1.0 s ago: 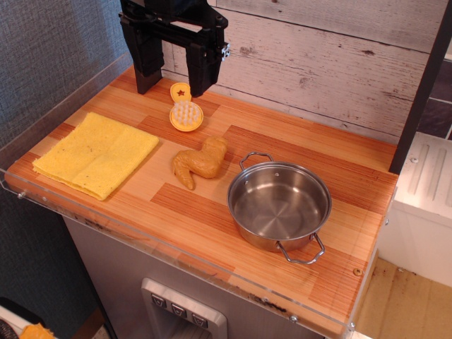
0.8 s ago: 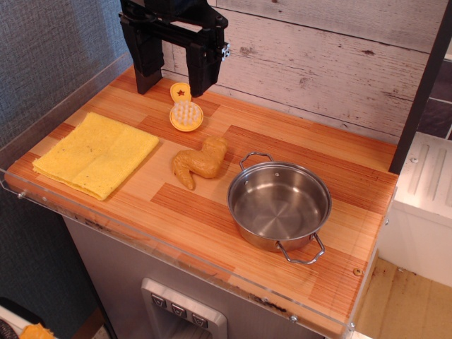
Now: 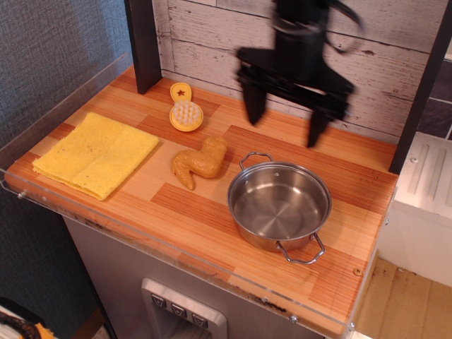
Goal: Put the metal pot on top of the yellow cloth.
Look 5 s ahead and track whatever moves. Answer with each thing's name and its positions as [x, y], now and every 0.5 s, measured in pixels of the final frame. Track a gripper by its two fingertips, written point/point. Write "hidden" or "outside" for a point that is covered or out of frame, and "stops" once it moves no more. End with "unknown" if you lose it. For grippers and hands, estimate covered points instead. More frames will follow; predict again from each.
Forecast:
metal pot: [279, 207] [279, 207] [279, 207] [279, 207] [279, 192] [274, 154] [194, 113] [72, 123] [25, 124] [50, 133] [66, 134]
black robot gripper: [254, 124]/[311, 147] [306, 171]/[363, 197] [308, 212]/[362, 242] [301, 228]/[345, 255] [306, 218]/[337, 238] [309, 179]/[324, 191] [234, 135]/[244, 143] [113, 143]/[124, 149] [62, 141]/[71, 147] [84, 149]/[94, 155] [98, 150]/[107, 157]

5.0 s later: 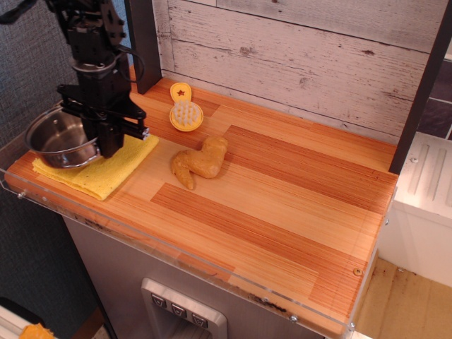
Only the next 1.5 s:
metal pot: [66, 134] [83, 140] [90, 141] [92, 141]
black robot gripper: [98, 150]/[107, 157] [113, 147]/[123, 153] [114, 133]/[147, 144] [145, 116]/[191, 132]

